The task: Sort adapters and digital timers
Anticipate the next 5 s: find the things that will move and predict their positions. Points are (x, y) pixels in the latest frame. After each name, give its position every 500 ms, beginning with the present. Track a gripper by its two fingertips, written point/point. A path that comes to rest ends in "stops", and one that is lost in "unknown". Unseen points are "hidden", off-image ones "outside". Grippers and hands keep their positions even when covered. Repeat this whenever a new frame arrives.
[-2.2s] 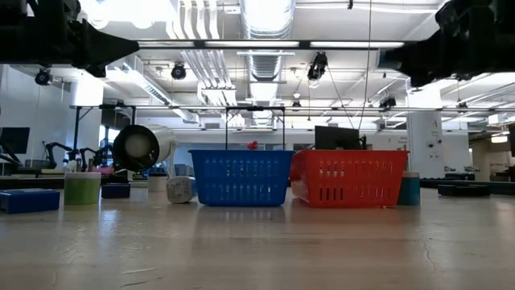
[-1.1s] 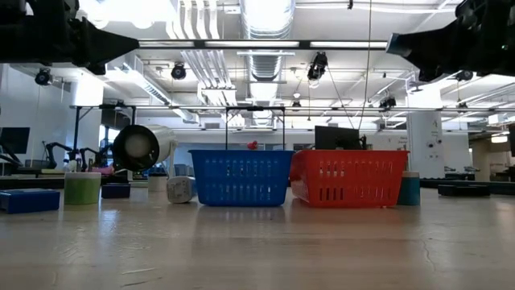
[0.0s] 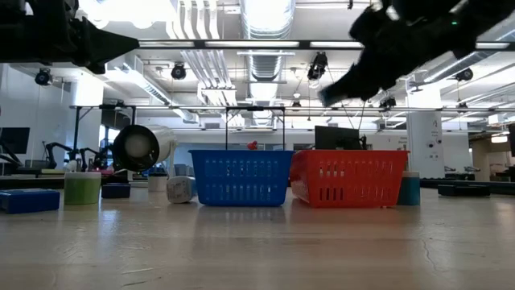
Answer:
teal round digital timer: (335, 93) (318, 127) (322, 156) (328, 178) (332, 187) (332, 188) stops
robot's left gripper: (138, 44)/(138, 44) (138, 45)/(138, 45) (139, 46)/(138, 46) (139, 46)/(139, 46) (139, 46)/(139, 46) (139, 46)/(139, 46) (139, 47)/(139, 47) (139, 47)/(139, 47) (139, 49)/(139, 48) (140, 53)/(140, 52) (149, 75)/(149, 75)
robot's right gripper: (328, 96)/(325, 99) (314, 130)/(311, 131) (315, 156)/(311, 156) (314, 181)/(311, 179) (312, 168)/(307, 167) (312, 63)/(308, 69) (381, 11)/(377, 15) (408, 0)/(408, 0) (413, 7)/(413, 7) stops

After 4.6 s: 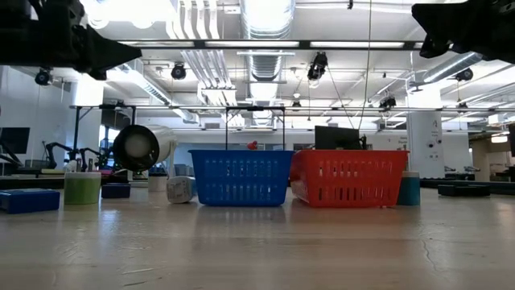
dark navy adapter box: (116, 191) (116, 191) (116, 191) (116, 191) (116, 191) (116, 191) (123, 170) (142, 119) (161, 67) (153, 42) (138, 53)
robot's left gripper: (141, 54)/(140, 54) (153, 75)/(153, 75) (157, 103)/(157, 103) (137, 153)/(135, 152) (126, 179)/(120, 182) (124, 191)/(117, 197) (127, 196)/(117, 201) (137, 184)/(134, 184) (192, 86)/(191, 86) (168, 43)/(167, 41) (155, 56)/(153, 55)

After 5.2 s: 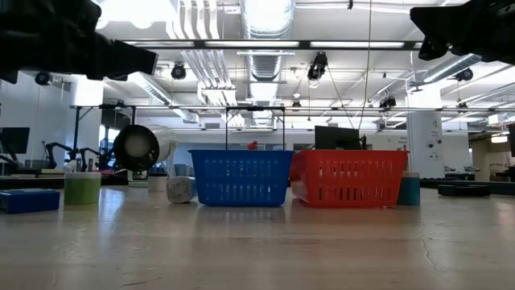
dark navy adapter box: (135, 59) (150, 50) (188, 58) (225, 106) (245, 142) (252, 154) (257, 160) (264, 160) stops
robot's left gripper: (154, 62)/(152, 61) (159, 53)/(157, 51) (208, 63)/(207, 61) (249, 128)/(248, 128) (253, 164)/(251, 165) (259, 169)/(258, 170) (263, 185)/(262, 186) (257, 164)/(254, 165) (243, 72)/(241, 70) (169, 43)/(169, 43) (159, 65)/(159, 65)

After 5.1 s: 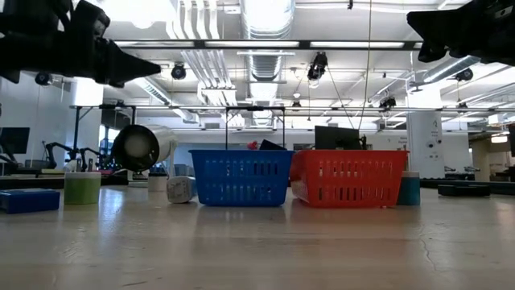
robot's left gripper: (160, 70)/(159, 70) (159, 80)/(159, 80) (157, 82)/(157, 82) (157, 82)/(157, 81) (157, 82)/(157, 82) (158, 78)/(158, 78) stops
robot's right gripper: (407, 18)/(407, 18) (407, 18)/(407, 18) (407, 18)/(407, 18) (402, 24)/(402, 24) (386, 52)/(386, 52) (374, 65)/(374, 65) (328, 83)/(328, 83) (313, 134)/(312, 134) (319, 156)/(310, 158) (317, 169)/(306, 170) (320, 180)/(314, 179)

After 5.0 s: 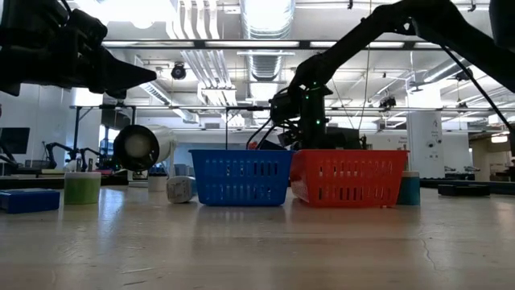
white adapter block: hidden hidden (288, 81) (332, 50) (375, 19) (382, 19) (391, 18) (401, 17) (408, 19) (392, 32) (362, 54)
robot's left gripper: (155, 76)/(155, 76) (155, 76)/(155, 76) (154, 74)/(154, 74) (159, 45)/(159, 44) (161, 70)/(161, 70) stops
robot's right gripper: (320, 180)/(314, 179) (309, 160)/(307, 161) (289, 79)/(287, 81) (333, 40)/(329, 44) (373, 17)/(367, 22) (379, 18)/(374, 22) (390, 11)/(384, 17) (392, 28)/(388, 32) (403, 18)/(399, 23) (387, 30)/(384, 35) (357, 53)/(354, 58)

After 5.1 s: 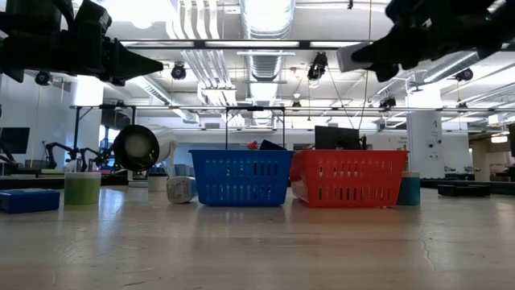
white adapter block: (356, 58) (339, 104) (332, 132) (331, 164) (332, 176) stops
robot's right gripper: (352, 59)/(349, 63) (341, 108)/(337, 110) (338, 136)/(331, 136) (338, 176)/(329, 174) (336, 184)/(326, 182) (345, 166)/(329, 166) (329, 50)/(321, 53) outside outside outside (405, 26)/(405, 26)

